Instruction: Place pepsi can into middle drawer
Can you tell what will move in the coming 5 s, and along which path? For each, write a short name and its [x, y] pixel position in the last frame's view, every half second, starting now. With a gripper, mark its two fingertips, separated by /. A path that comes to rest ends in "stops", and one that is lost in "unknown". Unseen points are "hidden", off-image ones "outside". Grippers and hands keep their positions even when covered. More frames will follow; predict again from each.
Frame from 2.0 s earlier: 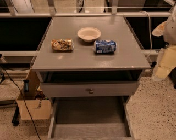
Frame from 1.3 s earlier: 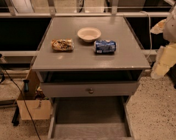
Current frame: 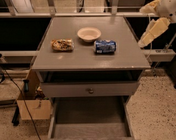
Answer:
white gripper with yellow fingers: [140, 45]/[141, 11] [132, 42]/[132, 11] [121, 42]/[121, 14] [116, 43]/[117, 17] [112, 45]/[115, 21] [109, 48]/[112, 26] [107, 52]/[111, 31] [106, 55]/[109, 36] [104, 55]/[107, 40] [103, 53]/[106, 42] [103, 52]/[106, 42]

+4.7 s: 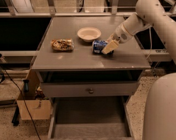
blue Pepsi can: [103, 47] [103, 47] [103, 47] [107, 47] [111, 46] [116, 53] [120, 59] [124, 66] [123, 82] [120, 97] [114, 106]
white gripper with yellow fingers: [103, 52]/[106, 42] [103, 52]/[106, 42] [103, 52]/[106, 42] [107, 52]/[110, 42] [111, 51]/[114, 41] [116, 58]/[119, 46] [120, 66]/[125, 52] [124, 73]/[129, 59] [123, 89]/[128, 75] [120, 105]/[125, 90] [114, 113]/[119, 99]

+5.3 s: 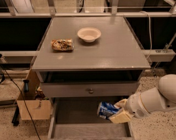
blue Pepsi can: [110, 112] [104, 113] [101, 116] [98, 117] [97, 115] [96, 113] [95, 113] [95, 114] [95, 115] [96, 115] [97, 116]
white gripper with yellow fingers: [111, 119]/[115, 105] [104, 119]/[109, 107] [100, 121]/[105, 110] [97, 122]/[102, 111] [96, 120]/[101, 110] [95, 119]/[99, 109] [95, 118]/[99, 109] [94, 119]/[99, 110] [95, 120]/[99, 111] [95, 120]/[100, 111] [96, 120]/[100, 112]

